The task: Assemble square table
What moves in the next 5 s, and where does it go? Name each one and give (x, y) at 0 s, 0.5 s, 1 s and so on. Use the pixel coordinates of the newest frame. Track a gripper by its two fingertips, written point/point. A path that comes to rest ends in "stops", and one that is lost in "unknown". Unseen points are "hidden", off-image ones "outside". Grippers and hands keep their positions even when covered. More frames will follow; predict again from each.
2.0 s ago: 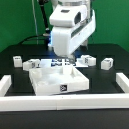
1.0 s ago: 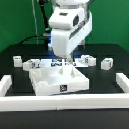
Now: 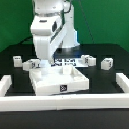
white square tabletop: (58, 80) (58, 80) (58, 80) (58, 80) (58, 80) (58, 80) (60, 79) (65, 80) (88, 83) (98, 86) (98, 86)
gripper: (52, 63)/(58, 54) (46, 65)/(51, 56) (46, 66)/(50, 57) (46, 65)/(41, 59) (48, 69)/(42, 63) (48, 74)/(43, 68) (45, 71)/(45, 70) (46, 71)/(46, 71) (79, 74)/(79, 73) (85, 77)/(84, 76) (85, 79)/(83, 73)

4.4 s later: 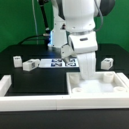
gripper: (84, 77)/(84, 76) (85, 78)/(84, 75) (85, 81)/(82, 72) (85, 82)/(82, 72) (86, 66)/(89, 58) (87, 65)/(96, 58) (95, 58)/(111, 54) (97, 57)/(116, 56) (97, 58)/(113, 59) (98, 60)/(112, 60) (99, 61)/(113, 62)

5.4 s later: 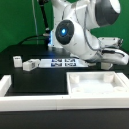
white table leg: (107, 64) (109, 64) (109, 64) (104, 52) (99, 40) (99, 36) (106, 38) (113, 42) (117, 49) (121, 56) (123, 62)
gripper: (101, 62)/(116, 64) (105, 62)/(111, 63) (105, 62)/(111, 63) (99, 41)/(106, 40) (96, 44)/(104, 43) (95, 33)/(105, 31) (97, 35)/(107, 33) (108, 33)/(119, 30) (117, 40)/(127, 38) (115, 47)/(125, 45) (117, 55)/(127, 54)

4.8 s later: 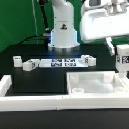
white table leg: (123, 61) (122, 65) (122, 70) (121, 74) (121, 76) stops
gripper: (118, 55)/(128, 53) (112, 58)/(122, 57) (114, 65)/(125, 63) (114, 66)/(125, 65) (115, 69)/(125, 68) (109, 70)/outside (108, 70)/outside (107, 69)/outside (108, 67)/outside (109, 75)/outside (115, 74)/(128, 72)

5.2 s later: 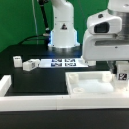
gripper: (117, 73)/(128, 73) (118, 72)/(128, 74) (120, 71)/(127, 74) (123, 70)/outside (118, 67)/outside (114, 72)/outside (121, 72)/outside (119, 72)/outside (122, 72)/(128, 74) (120, 70)/outside (116, 70)/outside

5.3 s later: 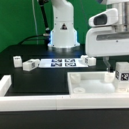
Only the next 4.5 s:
gripper: (114, 72)/outside (114, 74)/outside (118, 74)/outside (117, 73)/(124, 75) (117, 72)/(127, 76) (110, 73)/outside (111, 74)/outside (115, 74)/outside (117, 72)/(128, 73) (120, 73)/(125, 75)

